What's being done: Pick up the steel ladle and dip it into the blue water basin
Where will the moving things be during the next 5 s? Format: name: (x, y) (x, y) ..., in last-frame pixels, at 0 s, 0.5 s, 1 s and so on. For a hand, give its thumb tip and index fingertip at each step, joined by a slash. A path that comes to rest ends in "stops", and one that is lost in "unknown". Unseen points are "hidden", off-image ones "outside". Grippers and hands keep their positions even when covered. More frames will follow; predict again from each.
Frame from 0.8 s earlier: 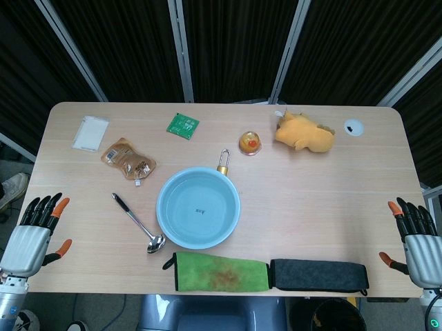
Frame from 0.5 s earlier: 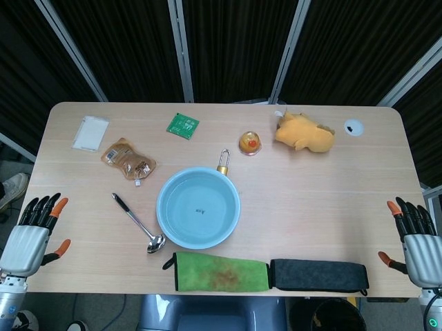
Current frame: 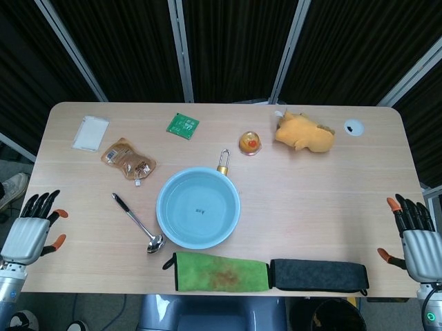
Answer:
steel ladle with black handle: (140, 224) (140, 224) (140, 224) (140, 224) (142, 223) (144, 227) (141, 239) (139, 250) (147, 239) (164, 222) (178, 216)
left robot hand: (65, 235)/(67, 216) (75, 220)/(75, 208) (107, 214)/(109, 203) (127, 217)/(131, 204) (131, 217)/(134, 209) (132, 222)/(134, 217) (126, 234)/(127, 230) (121, 245)/(122, 241) (127, 235)/(129, 230) (145, 218)/(146, 213) (159, 212)/(161, 207)
right robot hand: (378, 249)/(387, 198) (381, 246)/(392, 194) (386, 243)/(400, 192) (395, 241)/(413, 190) (400, 240)/(420, 188) (402, 239)/(424, 188) (400, 240)/(421, 189) (397, 242)/(418, 190) stops

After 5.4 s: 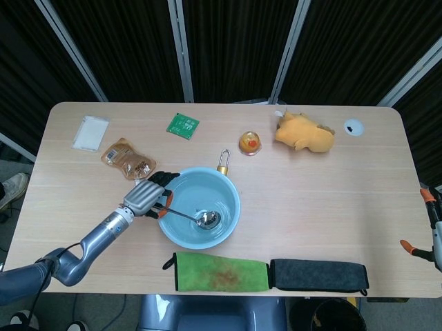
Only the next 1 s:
steel ladle with black handle: (183, 215) (179, 210) (169, 207)
left robot hand: (166, 210)/(167, 206) (163, 209)/(163, 205) (151, 207)/(152, 203)

